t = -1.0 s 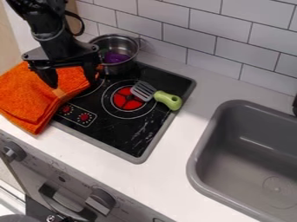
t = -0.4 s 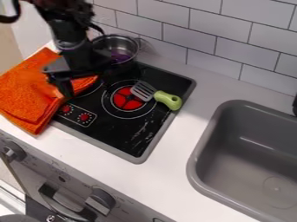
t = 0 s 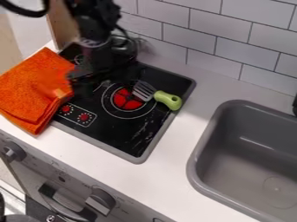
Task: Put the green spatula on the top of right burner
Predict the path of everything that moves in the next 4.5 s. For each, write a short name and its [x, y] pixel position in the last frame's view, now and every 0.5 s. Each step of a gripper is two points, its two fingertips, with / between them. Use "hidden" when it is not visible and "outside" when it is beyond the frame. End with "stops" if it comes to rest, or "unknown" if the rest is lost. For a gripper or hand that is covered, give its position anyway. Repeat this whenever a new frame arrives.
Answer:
green-handled spatula: [156, 96] [156, 96] [156, 96] [156, 96] [157, 96] [132, 99] [115, 108] [116, 109] [116, 113] [115, 114]
black robot gripper: [90, 102]/[129, 89] [130, 107]/[158, 86] [162, 116]/[185, 92] [165, 113]/[178, 99] [165, 112]/[175, 103] [126, 120]/[144, 115] [96, 125]/[114, 130] [95, 123]/[111, 131] [85, 117]/[110, 130] [75, 104]/[106, 116]

